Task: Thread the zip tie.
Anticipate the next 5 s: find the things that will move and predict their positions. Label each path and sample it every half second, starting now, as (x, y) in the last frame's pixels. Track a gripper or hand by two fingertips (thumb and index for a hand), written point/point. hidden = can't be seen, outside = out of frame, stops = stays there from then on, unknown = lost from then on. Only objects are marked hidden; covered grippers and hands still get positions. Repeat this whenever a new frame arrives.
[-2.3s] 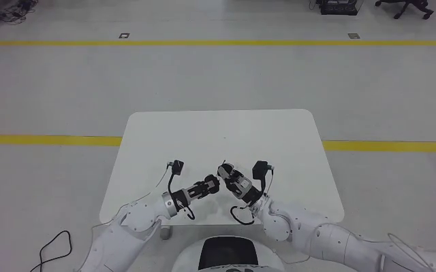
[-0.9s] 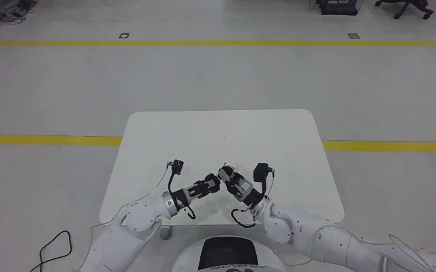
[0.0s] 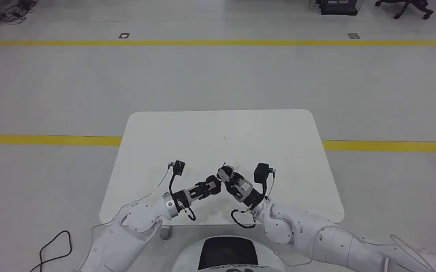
black zip tie: (221, 171) (214, 172) (215, 174) (215, 174) (215, 173) (216, 170) (216, 167) (214, 162) (211, 158) stops
hand on the left: (218, 182)/(221, 180) (216, 180)/(219, 179) (212, 178)/(215, 178) (209, 177)/(211, 177) (208, 177)/(211, 177) (211, 175)/(213, 175) (212, 174)/(214, 173) (211, 171)/(214, 170) stops
hand on the right: (219, 170)/(221, 169) (220, 170)/(223, 168) (223, 174)/(234, 165) (230, 178)/(244, 165) (230, 179)/(245, 165) (230, 179)/(245, 165) (230, 179)/(245, 165) (236, 165)/(245, 163) (244, 148)/(245, 161) (251, 153)/(244, 168) (258, 157)/(244, 175)
robot's left gripper: (219, 181)/(219, 181) (218, 180)/(218, 180) (213, 176)/(213, 176) (210, 177)/(210, 177) (209, 176)/(209, 176) (212, 173)/(212, 172) (213, 173)/(213, 173) (215, 175)/(215, 175) (213, 166)/(213, 166) stops
robot's right gripper: (218, 169)/(218, 169) (219, 169)/(222, 166) (221, 176)/(233, 162) (230, 180)/(246, 161) (230, 180)/(246, 161) (230, 180)/(246, 161) (230, 180)/(246, 161) (231, 171)/(244, 162) (244, 148)/(246, 158) (260, 155)/(248, 170) (258, 160)/(243, 176)

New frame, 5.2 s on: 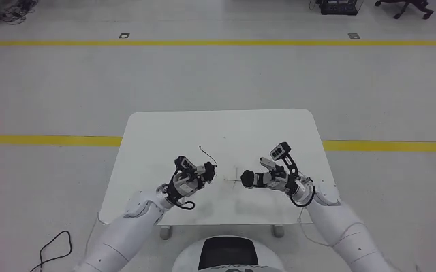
black zip tie: (208, 156) (201, 148) (198, 146) (202, 146) (206, 146) (210, 146) (212, 147) (214, 150) (212, 153) stops
hand on the left: (210, 168)/(214, 167) (204, 158)/(208, 157) (202, 156)/(206, 155) (206, 157)/(211, 155) (211, 157)/(215, 155) (215, 157)/(219, 156) (217, 158)/(221, 157) stops
hand on the right: (261, 159)/(243, 177) (264, 157)/(240, 177) (264, 157)/(240, 177) (263, 154)/(238, 174) (262, 151)/(235, 171) (261, 148)/(232, 169) (247, 149)/(228, 164) (235, 155)/(229, 160) (230, 157)/(227, 160) stops
robot's left gripper: (214, 166)/(213, 166) (209, 157)/(208, 157) (207, 155)/(207, 155) (207, 155)/(207, 154) (218, 158)/(217, 158) (219, 155)/(218, 155) (221, 157)/(221, 157) stops
robot's right gripper: (262, 159)/(241, 179) (265, 157)/(238, 178) (265, 157)/(238, 178) (265, 156)/(238, 178) (258, 150)/(228, 175) (263, 147)/(229, 171) (248, 148)/(226, 165) (235, 154)/(225, 162) (230, 157)/(225, 161) (227, 159)/(227, 159) (227, 159)/(227, 159)

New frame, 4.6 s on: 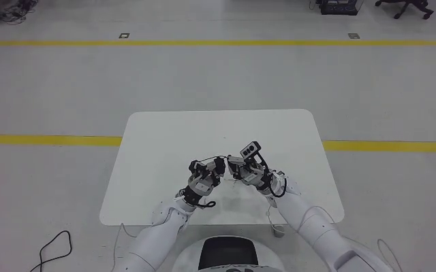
black zip tie: (213, 158) (215, 154) (214, 153) (213, 152) (213, 152) (213, 152) (213, 154) (213, 155) (216, 154) (224, 154) (228, 154)

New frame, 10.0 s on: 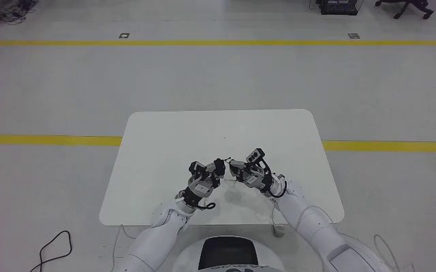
hand on the right: (230, 163)/(230, 165) (230, 163)/(230, 165) (231, 163)/(230, 165) (231, 163)/(230, 165) (230, 163)/(230, 165) (230, 163)/(230, 165) (230, 163)/(230, 166) (230, 163)/(230, 166) (231, 163)/(230, 166) (231, 164)/(230, 167) (242, 158)/(234, 166)
robot's right gripper: (229, 162)/(229, 162) (229, 162)/(229, 162) (230, 163)/(229, 163) (230, 163)/(229, 163) (229, 163)/(229, 163) (229, 163)/(229, 163) (229, 163)/(229, 163) (229, 163)/(229, 164) (230, 163)/(229, 164) (230, 164)/(230, 164) (241, 154)/(227, 169)

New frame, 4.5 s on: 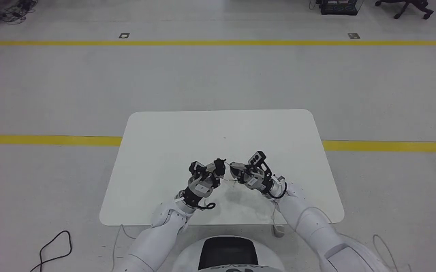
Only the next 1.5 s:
hand on the left: (219, 161)/(223, 160) (216, 161)/(220, 160) (213, 161)/(217, 160) (210, 161)/(214, 159)
hand on the right: (231, 164)/(230, 167) (242, 158)/(234, 166) (253, 152)/(238, 166) (264, 146)/(241, 165)
robot's right gripper: (230, 164)/(230, 164) (241, 154)/(227, 169) (248, 149)/(226, 174) (266, 146)/(239, 166)

